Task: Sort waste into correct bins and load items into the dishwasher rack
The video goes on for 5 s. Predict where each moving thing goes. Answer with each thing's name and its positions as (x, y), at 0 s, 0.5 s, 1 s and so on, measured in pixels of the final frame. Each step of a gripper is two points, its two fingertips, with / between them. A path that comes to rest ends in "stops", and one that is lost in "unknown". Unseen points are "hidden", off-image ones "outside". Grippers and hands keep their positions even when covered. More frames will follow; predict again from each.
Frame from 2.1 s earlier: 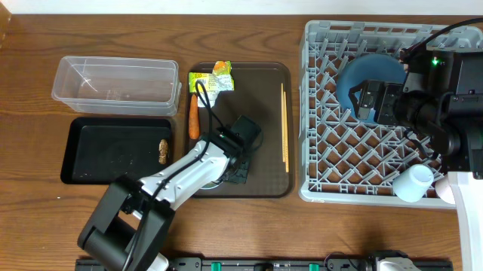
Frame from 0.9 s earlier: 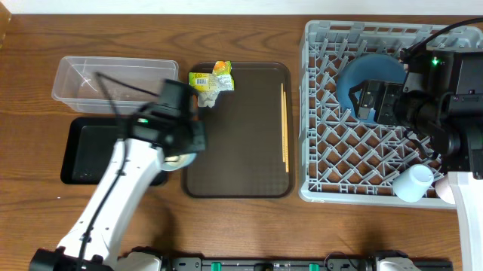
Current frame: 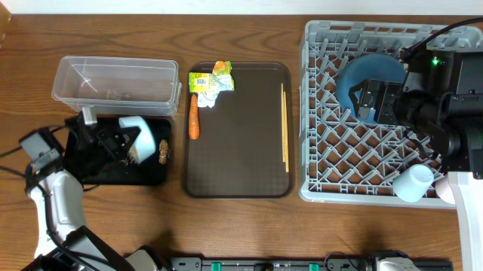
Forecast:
small light blue bowl: (137, 139) (130, 138) (130, 140) (134, 144) (131, 144) (126, 143) (121, 141) (122, 142) (120, 146) (121, 141) (123, 133)
white rice: (133, 152) (123, 161) (121, 166) (125, 167) (126, 167) (124, 166) stops
robot's left gripper: (138, 129)/(138, 128) (124, 132)/(124, 132) (128, 133)/(128, 133) (129, 137)/(129, 137) (128, 138)/(128, 138) (126, 140)/(126, 140) (122, 138)/(122, 137) (110, 132)/(110, 132) (112, 137)/(111, 136) (113, 133)/(113, 132) (118, 123)/(117, 122)
robot's right gripper: (353, 92)/(397, 96) (353, 91)/(397, 96) (353, 94)/(396, 98) (352, 95)/(396, 100) (352, 97)/(396, 101) (352, 97)/(395, 101) (352, 97)/(395, 102) stops

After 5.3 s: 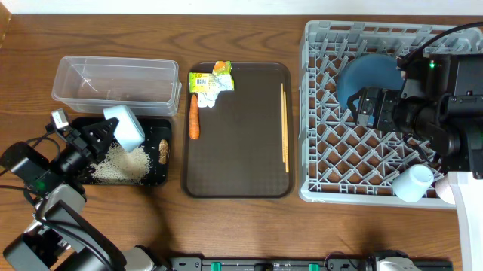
small light blue bowl: (125, 128) (120, 126) (118, 125) (123, 127) (127, 129) (125, 129) (131, 129) (142, 134) (137, 133) (122, 116) (142, 128)
robot's left gripper: (116, 120)/(116, 120) (109, 116)/(109, 115) (108, 116)/(108, 116) (114, 118)/(114, 118) (116, 120)/(116, 120) (115, 124)/(114, 124) (118, 122)/(118, 122) (128, 126)/(128, 126) (126, 127)/(125, 127) (114, 112)/(114, 112) (123, 126)/(123, 125)

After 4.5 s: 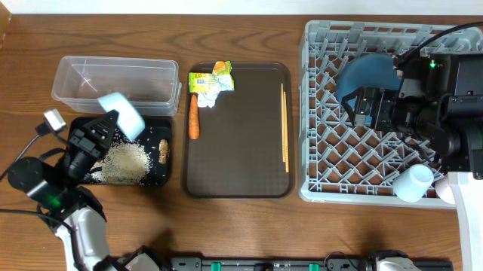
small light blue bowl: (122, 116) (142, 128) (172, 132) (201, 142) (220, 149) (221, 151) (218, 153) (218, 153) (217, 154) hidden hidden
robot's left gripper: (114, 112)/(114, 112) (123, 126)/(123, 125) (170, 122)/(171, 123) (214, 131)/(214, 131) (231, 150)/(231, 150) (228, 158)/(246, 160) (219, 152)/(242, 155) (175, 163)/(203, 164) (143, 165)/(172, 160) (143, 166)/(176, 161) (139, 167)/(181, 160)
robot's right gripper: (346, 101)/(388, 105) (345, 102)/(386, 106) (344, 102)/(386, 105) (343, 103)/(384, 106) (343, 102)/(384, 105) (334, 101)/(374, 100) (299, 109)/(331, 104) (246, 129)/(265, 123) (236, 153)/(244, 151) (243, 146)/(243, 146) (276, 117)/(276, 117)

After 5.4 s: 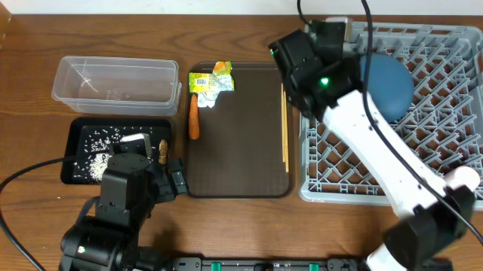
small light blue bowl: hidden (332, 58) (322, 62) (332, 66) (343, 71) (345, 76) (341, 80) (330, 90) (316, 102) (301, 109) (294, 111)
white rice: (119, 161) (119, 161) (119, 161) (119, 161) (119, 161) (119, 161) (119, 161) (119, 161) (119, 161) (112, 160) (108, 160)
grey dishwasher rack: (394, 114) (394, 114) (394, 114) (394, 114) (394, 114) (394, 114) (394, 114) (395, 114) (390, 115) (378, 116) (372, 117)
large dark blue bowl: (374, 88) (374, 88) (374, 88) (374, 88) (374, 88) (374, 88) (374, 88) (378, 87) (372, 87) (356, 88) (348, 89)
pale pink cup: (457, 185) (457, 185) (457, 185) (457, 185) (457, 185) (457, 185) (457, 185) (458, 185) (452, 185) (435, 186) (426, 187)
brown serving tray: (238, 130) (238, 130) (238, 130) (238, 130) (238, 130) (238, 130) (238, 130) (238, 130) (235, 130) (224, 129) (217, 129)
orange carrot: (194, 117) (194, 117) (194, 117) (194, 117) (194, 117) (194, 117) (194, 117) (194, 117) (193, 116) (180, 115) (173, 115)
crumpled yellow-green wrapper: (211, 83) (211, 83) (211, 83) (211, 83) (211, 83) (211, 83) (211, 83) (211, 83) (211, 82) (201, 81) (194, 81)
wooden chopstick: (283, 123) (283, 123) (283, 123) (283, 123) (283, 123) (283, 123) (283, 123) (283, 123) (280, 123) (268, 123) (261, 123)
wooden chopstick: (286, 132) (286, 132) (286, 132) (286, 132) (286, 132) (286, 132) (286, 132) (286, 132) (284, 132) (271, 133) (263, 133)
clear plastic bin: (117, 85) (117, 85) (117, 85) (117, 85) (117, 85) (117, 85) (117, 85) (117, 85) (117, 85) (109, 86) (103, 86)
shallow black bin: (117, 151) (117, 151) (117, 151) (117, 151) (117, 151) (117, 151) (117, 151) (117, 151) (117, 151) (110, 150) (106, 149)
brown food scrap: (163, 151) (163, 151) (163, 151) (163, 151) (163, 151) (163, 151) (163, 151) (163, 151) (163, 151) (157, 151) (152, 151)
robot's right gripper: (354, 57)/(354, 57) (349, 48)/(349, 48) (333, 51)/(333, 51) (353, 51)/(353, 51) (355, 60)/(355, 60) (358, 62)/(358, 62) (352, 67)/(352, 67) (336, 85)/(340, 81) (313, 112)/(329, 102) (278, 111)/(312, 96) (274, 100)/(274, 100)

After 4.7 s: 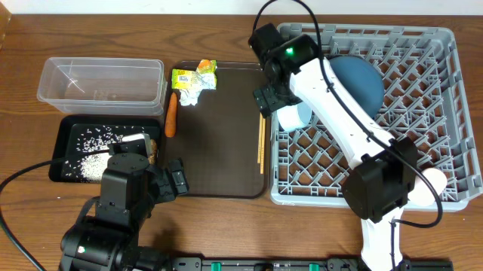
small light blue bowl: (294, 111) (294, 111) (303, 114) (325, 119) (334, 116) (344, 114) stops
grey dishwasher rack: (372, 117) (372, 117) (380, 117) (394, 114) (398, 114) (404, 115) stops
large dark blue bowl: (348, 89) (348, 89) (355, 90) (374, 89) (383, 89) (392, 89) stops
pale blue cup: hidden hidden hidden (424, 181) (432, 182) (440, 182) stops
pale pink cup: (426, 187) (426, 187) (439, 184) (465, 178) (472, 179) (478, 181) stops
brown serving tray: (217, 129) (217, 129) (217, 129) (217, 129) (217, 129) (217, 129) (217, 129) (217, 129) (223, 130) (238, 132) (249, 132)
orange carrot: (171, 115) (174, 115) (174, 115) (174, 115) (174, 115) (174, 115) (174, 115) (174, 115) (180, 117) (196, 120) (206, 122)
crumpled yellow-green wrapper: (194, 81) (194, 81) (194, 81) (194, 81) (194, 81) (194, 81) (194, 81) (194, 81) (199, 82) (211, 84) (219, 86)
wooden chopstick: (261, 123) (261, 123) (261, 123) (261, 123) (261, 123) (261, 123) (261, 123) (261, 123) (266, 123) (280, 123) (288, 122)
wooden chopstick: (263, 133) (263, 133) (263, 133) (263, 133) (263, 133) (263, 133) (263, 133) (263, 133) (269, 133) (283, 133) (291, 132)
robot's right gripper: (270, 108)/(305, 93) (259, 111)/(259, 111) (280, 123)/(280, 123) (291, 102)/(291, 102) (308, 87)/(308, 87) (301, 88)/(302, 88) (266, 127)/(271, 126) (271, 132)/(274, 132) (268, 134)/(275, 133) (288, 139)/(293, 138) (296, 137)/(306, 136)

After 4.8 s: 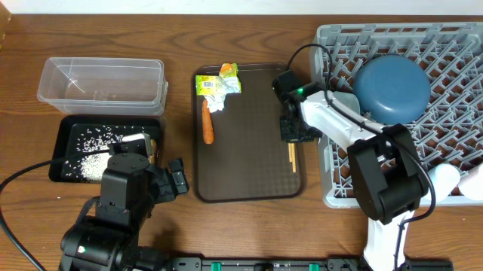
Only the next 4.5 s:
robot's right gripper: (298, 137)/(303, 137) (292, 127)/(296, 127) (285, 140)/(285, 140) (283, 135)/(286, 135) (291, 129)/(294, 129) (290, 134)/(294, 134) (289, 130)/(293, 130) (288, 131)/(290, 131) (285, 132)/(287, 132) (285, 135)/(285, 135)

